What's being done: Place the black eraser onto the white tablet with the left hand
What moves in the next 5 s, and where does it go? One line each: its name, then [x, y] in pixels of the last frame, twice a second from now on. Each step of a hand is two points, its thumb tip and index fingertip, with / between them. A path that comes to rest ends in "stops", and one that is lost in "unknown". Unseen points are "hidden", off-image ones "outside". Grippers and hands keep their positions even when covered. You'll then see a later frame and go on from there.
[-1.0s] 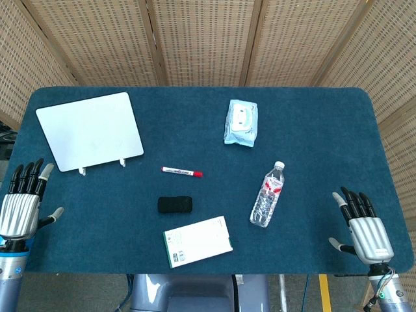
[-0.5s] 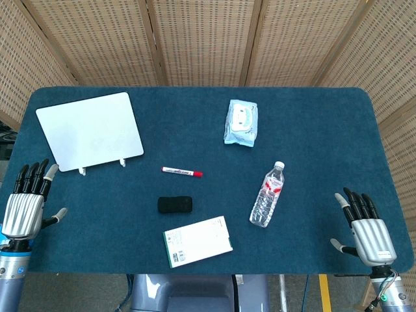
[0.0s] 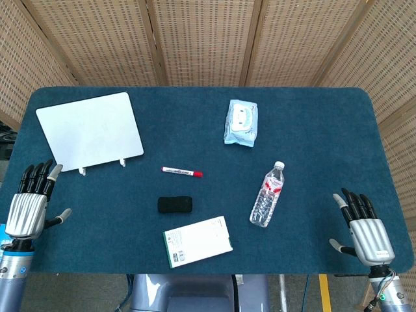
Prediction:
black eraser: [175, 205] [175, 205] [175, 205] [175, 205] [175, 205] [175, 205] [175, 205] [175, 204] [176, 203] [173, 196] [145, 168]
left robot hand: [70, 210]/[61, 165] [99, 207]/[99, 161] [132, 207]/[143, 169] [154, 209]/[165, 177] [163, 213]/[171, 184] [166, 215]/[173, 186] [169, 217]/[176, 188] [170, 216]/[177, 189] [172, 213]/[178, 190] [169, 206]/[174, 183] [141, 180]/[145, 157]
right robot hand: [330, 240]/[334, 194] [331, 239]/[336, 193] [333, 239]/[339, 193] [337, 238]/[344, 191] [339, 236]/[349, 189] stops

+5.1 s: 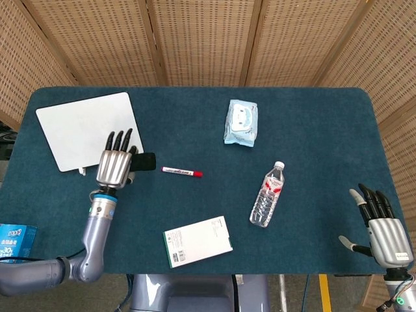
black eraser: [138, 162] [98, 138] [92, 135] [94, 135] [98, 130] [100, 130] [100, 134] stops
left robot hand: [134, 174]/[138, 151] [94, 150]/[95, 127] [86, 146]/[92, 125] [88, 146]/[94, 125] [92, 141]/[99, 119] [94, 141]/[101, 119] [95, 144]/[102, 121] [94, 144]/[102, 117] [93, 145]/[102, 111] [94, 155]/[97, 116] [95, 188]/[89, 144]

